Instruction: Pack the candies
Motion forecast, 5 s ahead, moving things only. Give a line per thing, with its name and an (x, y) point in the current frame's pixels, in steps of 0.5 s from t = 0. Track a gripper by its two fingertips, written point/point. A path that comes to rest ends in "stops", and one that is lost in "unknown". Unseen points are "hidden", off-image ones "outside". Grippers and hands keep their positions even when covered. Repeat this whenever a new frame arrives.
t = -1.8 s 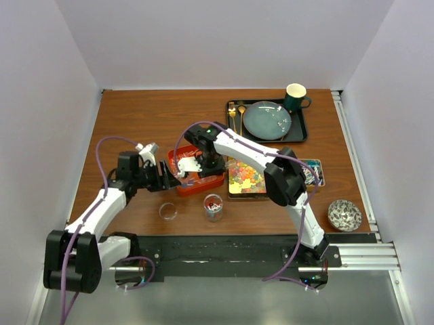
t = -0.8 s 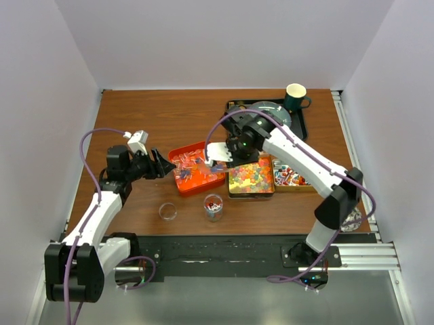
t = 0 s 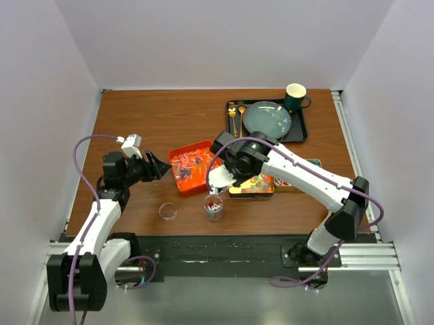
clear plastic scoop: (232, 184) (232, 184) (234, 182) (236, 179) (237, 177) (237, 177) (234, 175) (214, 168) (197, 163) stops
robot's left gripper: (159, 166)/(170, 165) (159, 166)/(169, 165) (158, 167)/(169, 165) (160, 166)/(168, 165) (160, 167)/(168, 166) (161, 165)/(169, 164) (167, 165)/(168, 165) (179, 158)/(179, 158) (183, 157)/(183, 157) (167, 150)/(176, 150) (160, 163)/(172, 165)
robot's right gripper: (254, 167)/(250, 161) (254, 169)/(250, 163) (255, 170)/(251, 164) (255, 167)/(250, 162) (255, 163)/(250, 158) (251, 167)/(245, 162) (245, 164)/(240, 160) (238, 163)/(236, 157) (214, 160)/(214, 154) (230, 160)/(229, 153) (229, 146)/(228, 141)

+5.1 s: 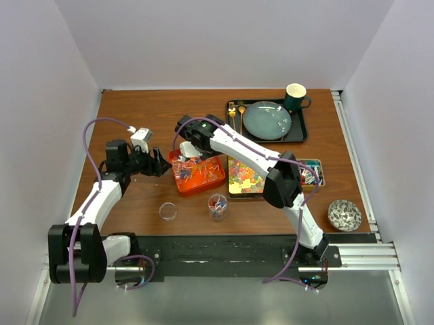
clear plastic scoop: (198, 161) (199, 164) (199, 163) (200, 166) (200, 169) (197, 164) (196, 162) (197, 161) (211, 164) (237, 177) (236, 190)
robot's left gripper: (158, 161)/(171, 165) (152, 154)/(155, 154) (164, 174)/(164, 174) (177, 182)/(177, 182) (175, 181)/(175, 181) (170, 180)/(170, 180) (167, 173)/(167, 173) (160, 173)/(164, 172) (157, 163)/(164, 163) (153, 157)/(168, 162) (148, 157)/(164, 161)
robot's right gripper: (228, 146)/(226, 140) (222, 150)/(219, 144) (219, 151)/(217, 145) (214, 157)/(212, 151) (212, 163)/(211, 158) (206, 162)/(206, 157) (207, 163)/(208, 158) (208, 167)/(208, 162) (223, 155)/(224, 149) (260, 174)/(258, 167) (264, 178)/(260, 172)

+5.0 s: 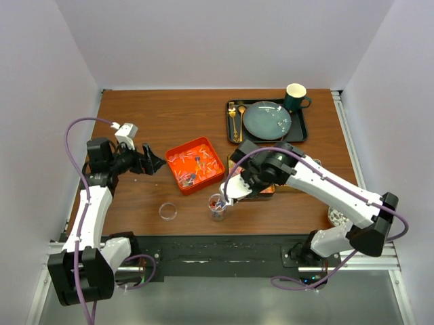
clear plastic scoop: (236, 190) (236, 183) (245, 169) (281, 138) (318, 135) (324, 143) (326, 146) stops
clear round lid: (168, 211) (168, 211) (168, 211) (168, 211) (168, 211) (168, 211) (168, 211) (168, 211) (168, 211) (170, 202) (188, 193)
robot's left gripper: (148, 157)/(164, 161) (147, 158)/(164, 162) (147, 157)/(164, 161) (157, 159)/(172, 165) (166, 163)/(178, 180) (161, 175)/(167, 197) (156, 184)/(161, 205) (168, 197)/(167, 220) (169, 202)/(169, 222) (172, 197)/(170, 213) (202, 177)/(197, 194)
robot's right gripper: (264, 178)/(261, 172) (255, 168)/(251, 163) (259, 167)/(254, 162) (296, 142)/(299, 136) (327, 147)/(333, 145) (325, 156)/(331, 153) (315, 145)/(332, 142) (308, 152)/(325, 149) (306, 152)/(322, 150) (303, 150)/(317, 148) (298, 148)/(312, 146)

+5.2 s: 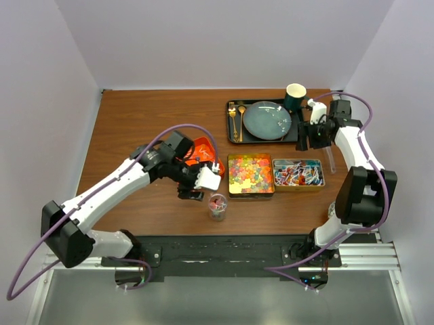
clear round lid: (198, 189) (211, 195) (217, 199) (219, 201) (219, 201) (219, 201) (220, 200) (220, 200) (220, 199) (221, 198) (222, 196)
robot's left gripper: (208, 182)/(203, 199) (218, 188)/(212, 204) (222, 193)/(216, 209) (225, 191)/(217, 214) (210, 191)/(214, 215) (204, 200)/(213, 221) (215, 200)/(221, 221) (218, 198)/(224, 219) (220, 199)/(225, 214) stops
robot's right gripper: (296, 148)/(310, 146) (293, 148)/(307, 146) (292, 148)/(305, 145) (291, 150)/(304, 148) (294, 146)/(307, 143) (279, 150)/(290, 142) (249, 181)/(248, 166) (234, 201)/(227, 186) (230, 204)/(223, 189) (240, 212)/(233, 197) (235, 196)/(232, 179)

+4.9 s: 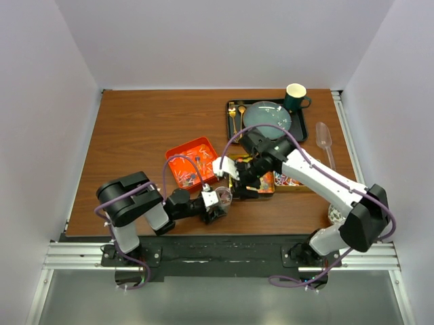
robot's right gripper: (240, 200)/(237, 183) (231, 201)/(221, 187) (234, 203)/(225, 189) (246, 202)/(240, 187) (228, 186)/(223, 170) (224, 194)/(219, 179) (231, 185)/(225, 170) (230, 194)/(223, 181) (238, 198)/(230, 184) (248, 197)/(243, 182) (227, 188)/(220, 175)

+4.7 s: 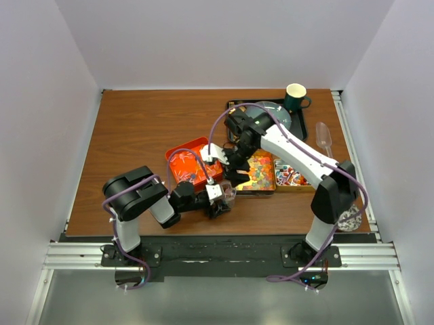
robot's right gripper: (232, 187)/(226, 172) (228, 192)/(221, 179) (236, 197)/(228, 183) (248, 205)/(242, 192) (232, 189)/(227, 175) (229, 193)/(224, 179) (233, 196)/(227, 183) (248, 204)/(243, 191) (236, 191)/(229, 171) (231, 195)/(222, 177) (233, 198)/(223, 182)

